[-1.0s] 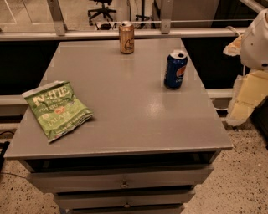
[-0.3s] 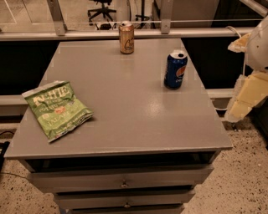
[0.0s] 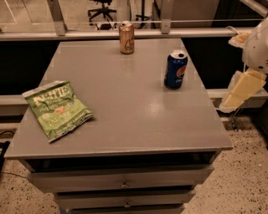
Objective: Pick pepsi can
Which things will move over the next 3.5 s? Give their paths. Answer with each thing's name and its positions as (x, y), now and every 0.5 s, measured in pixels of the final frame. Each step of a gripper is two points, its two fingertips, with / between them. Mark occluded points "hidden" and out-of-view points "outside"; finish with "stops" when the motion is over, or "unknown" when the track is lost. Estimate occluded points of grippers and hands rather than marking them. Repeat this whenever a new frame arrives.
blue pepsi can: (175, 70) (175, 70) (175, 70) (175, 70) (175, 70) (176, 68) (177, 61) (178, 54)
robot gripper: (224, 109)/(230, 42) (207, 92)/(222, 36) (195, 84)/(214, 38) (187, 82)/(205, 42) (179, 80)/(192, 50) (173, 76)/(183, 54) (173, 70)/(183, 50) (173, 64)/(183, 46)

